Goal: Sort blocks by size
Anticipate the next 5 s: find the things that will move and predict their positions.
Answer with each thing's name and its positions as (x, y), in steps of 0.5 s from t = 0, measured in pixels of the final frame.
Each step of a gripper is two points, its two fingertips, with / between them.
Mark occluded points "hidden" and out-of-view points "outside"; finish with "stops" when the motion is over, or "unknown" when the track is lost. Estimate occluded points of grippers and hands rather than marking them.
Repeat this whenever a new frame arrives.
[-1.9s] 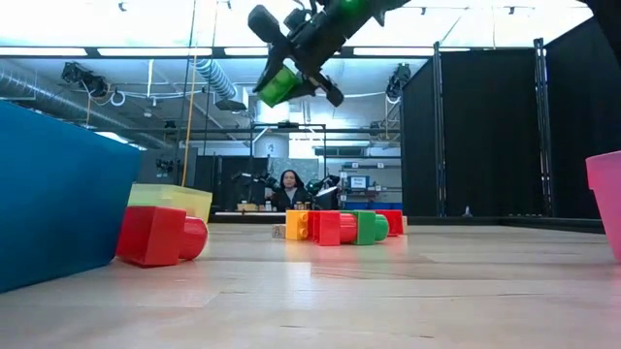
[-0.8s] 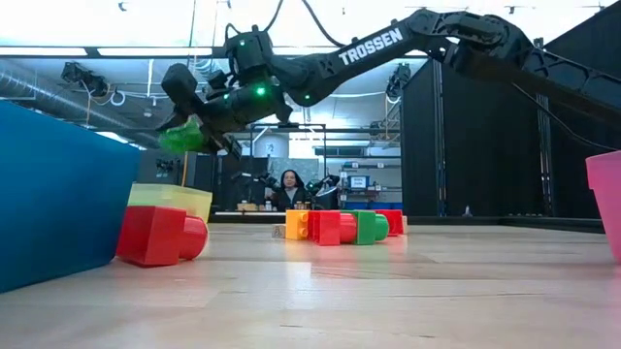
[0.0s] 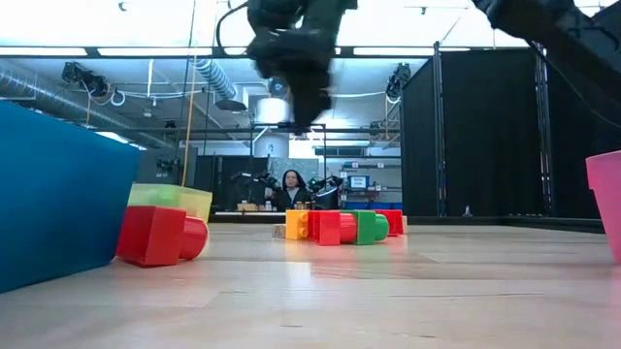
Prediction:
red two-stud toy block: (380, 223) (380, 223) (384, 223) (385, 223) (386, 223) (392, 223) (400, 224) (406, 225) (398, 223) (378, 193) (314, 128)
robot's right gripper: (278, 125)/(287, 135) (370, 174)/(360, 177) (383, 227)/(373, 225) (378, 192)/(372, 194) (380, 216)/(371, 211) (390, 236)/(383, 229) (424, 228)/(405, 222) (403, 225)/(387, 217) (394, 241)/(388, 234) (387, 200)/(387, 199) (313, 119)/(314, 120)

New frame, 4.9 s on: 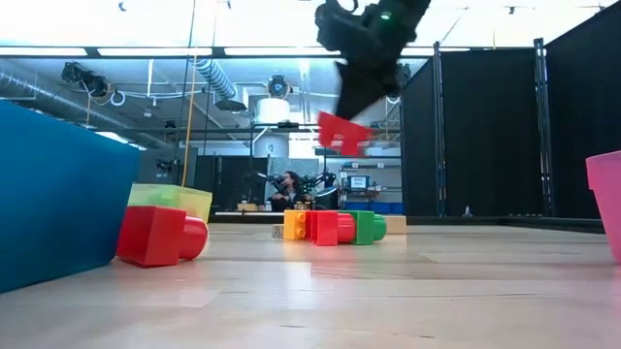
red two-stud toy block: (343, 134) (194, 104) (165, 196) hidden hidden hidden hidden hidden hidden hidden hidden
yellow-orange studded brick: (295, 225) (295, 225) (295, 225) (295, 225) (295, 225) (316, 223) (317, 218) (288, 227) stops
dark green toy block: (364, 227) (364, 227) (364, 227) (364, 227) (364, 227) (381, 228) stops
red two-stud toy block: (330, 228) (330, 228) (330, 228) (330, 228) (330, 228) (346, 228) stops
robot's right gripper: (340, 130)/(341, 131) (206, 97)/(208, 98) (166, 129)/(177, 141) (235, 87)/(245, 110) (292, 173)/(285, 176) (303, 214)/(298, 214) (303, 203)/(303, 203) (257, 134)/(257, 134) (289, 199)/(305, 199) (271, 215)/(289, 218) (266, 245)/(278, 242)

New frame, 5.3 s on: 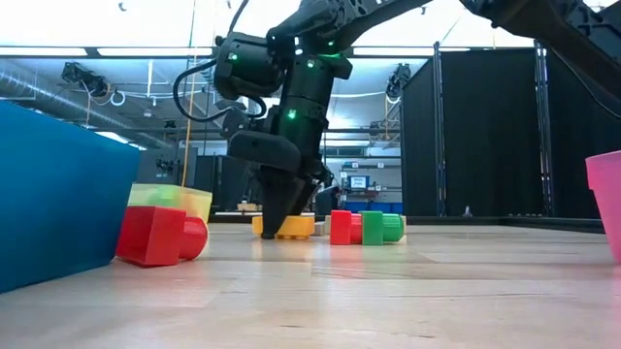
yellow-orange studded brick: (283, 227) (179, 103) hidden (8, 1) hidden hidden hidden hidden hidden hidden hidden
blue-grey Bluey block: (295, 229) (295, 229) (295, 229) (295, 229) (295, 229) (295, 229) (295, 229) (296, 229) (295, 189) hidden hidden
robot's right gripper: (267, 238)/(278, 237) (160, 101)/(176, 114) outside outside outside/(28, 51) (267, 191)/(278, 188) (283, 224)/(295, 221) (297, 245)/(301, 243) (282, 208)/(287, 209) (376, 59)/(370, 77) outside

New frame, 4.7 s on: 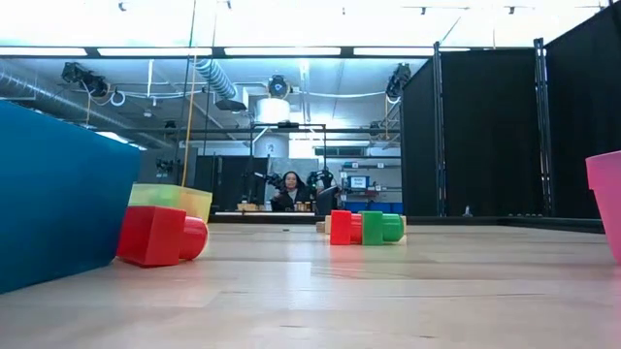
dark green toy block: (381, 228) (381, 228) (381, 228) (381, 228) (381, 228) (406, 227) (380, 202) (322, 159) (264, 117) (179, 138) (178, 144)
red two-stud toy block: (348, 228) (348, 228) (348, 228) (348, 228) (348, 228) (337, 226) (327, 226) (319, 226) (310, 226) stops
robot's right gripper: outside outside outside (353, 129)/(388, 140) (339, 186)/(385, 197) (373, 231)/(419, 235) (388, 244)/(432, 244) (385, 240)/(411, 241) (258, 117)/(281, 134) (170, 124)/(185, 143) (165, 130)/(179, 146)

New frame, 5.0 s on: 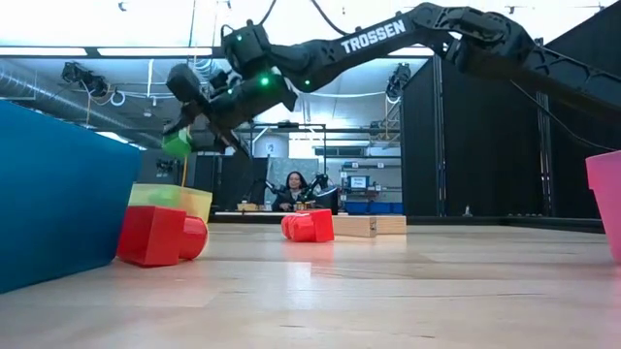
dark green toy block: (178, 144) (149, 184) (150, 188) (150, 192) stops
red two-stud toy block: (309, 226) (309, 226) (308, 226) (308, 226) (308, 226) (306, 225) (182, 141) (189, 128) (165, 160) (142, 193) (142, 193)
robot's right gripper: (165, 130)/(179, 146) (159, 105)/(180, 132) (257, 172)/(285, 176) (273, 186)/(324, 187) (282, 243)/(331, 240) (295, 240)/(321, 238) (162, 138)/(183, 154) (172, 112)/(184, 129) (165, 107)/(181, 125) (162, 108)/(184, 133) (328, 199)/(345, 196)

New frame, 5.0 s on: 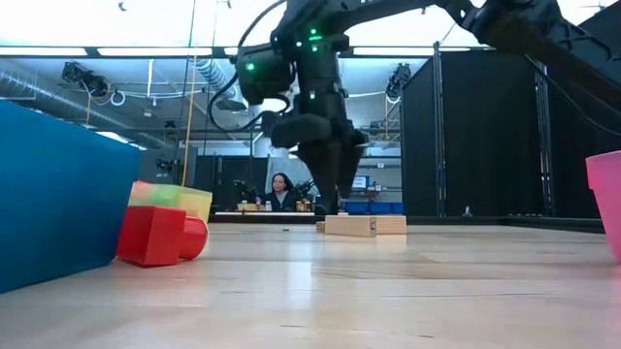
plain wooden block: (350, 226) (347, 226) (375, 171) hidden hidden hidden hidden hidden hidden hidden hidden
robot's right gripper: (328, 199)/(345, 196) (338, 241)/(354, 235) (359, 223)/(363, 221) (606, 45)/(597, 55) outside (492, 76)/(506, 102) (372, 149)/(375, 153) (382, 222)/(380, 218) (397, 233)/(397, 232) (363, 229)/(373, 228) (384, 241)/(388, 240)

